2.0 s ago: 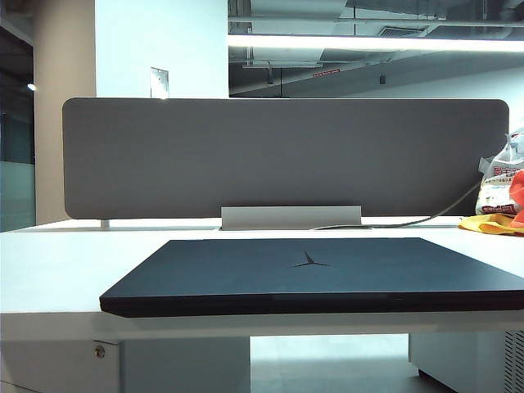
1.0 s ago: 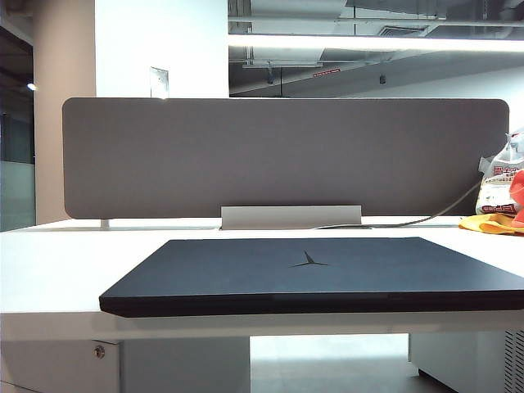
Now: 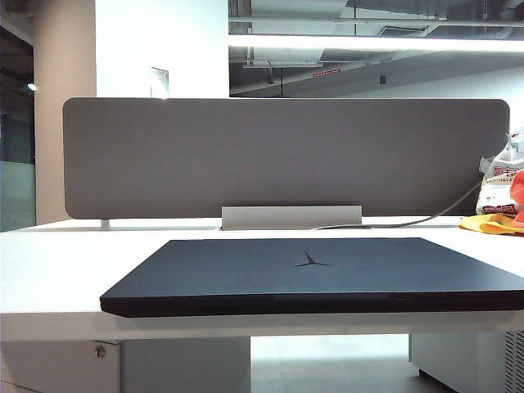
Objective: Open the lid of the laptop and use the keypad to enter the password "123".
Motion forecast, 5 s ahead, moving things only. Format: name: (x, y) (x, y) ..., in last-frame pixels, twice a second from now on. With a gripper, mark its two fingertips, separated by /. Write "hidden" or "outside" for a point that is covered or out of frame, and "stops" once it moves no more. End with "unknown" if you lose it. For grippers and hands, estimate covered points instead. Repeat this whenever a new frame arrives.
black laptop: (315, 277) (315, 277) (315, 277) (315, 277) (315, 277) (315, 277) (315, 277) (315, 277) (315, 277) (312, 263) (308, 206)
robot's right gripper: outside outside (405, 138)/(433, 176) (315, 181)/(362, 243) (301, 230)/(348, 294) (299, 244)/(326, 293) (303, 258)/(327, 310) (300, 274)/(320, 326) (307, 282)/(313, 298) (302, 227)/(305, 234) (285, 93)/(286, 96)

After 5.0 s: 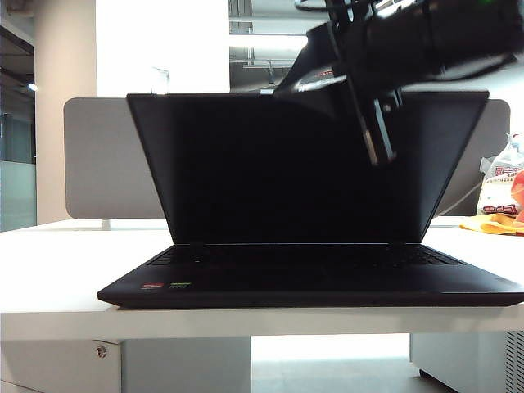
black laptop: (308, 201) (305, 190) (305, 189) (305, 189) (304, 189) (304, 192) (302, 199) stops
robot's right gripper: (287, 88)/(287, 91) (295, 51)/(296, 54) (304, 117)/(307, 119) (349, 105)/(351, 106) (356, 115)/(358, 116) (334, 113)/(336, 114) (346, 90)/(348, 90) (343, 102)/(344, 102) (340, 102)/(342, 102) (354, 94)/(356, 95) (373, 169)/(375, 169)

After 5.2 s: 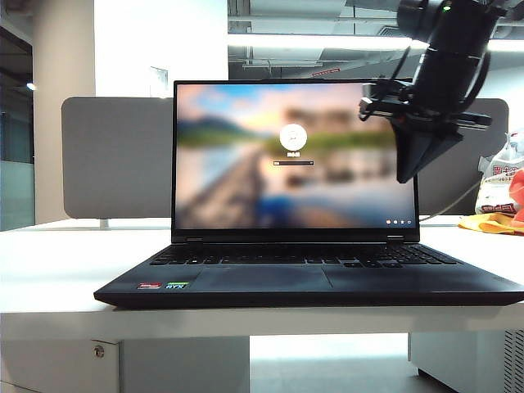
robot's right gripper: (397, 181)/(399, 181) (408, 232)/(410, 232) (390, 233)/(392, 233) (395, 256)/(397, 256) (393, 260)/(396, 260) (410, 244)/(412, 244) (412, 257)/(415, 257) (419, 239)/(421, 239) (423, 248)/(425, 248) (401, 164)/(403, 164) (471, 64)/(474, 64)

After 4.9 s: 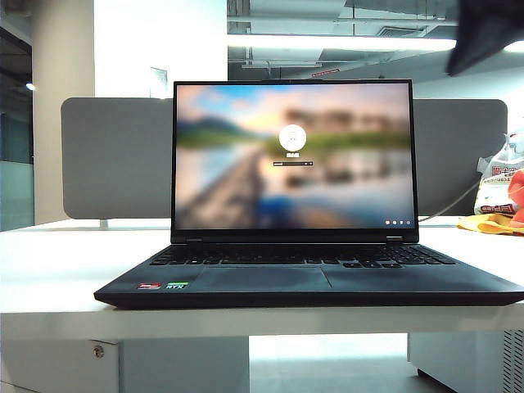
robot's right gripper: (449, 71)/(451, 71) outside outside outside outside outside outside outside outside outside outside

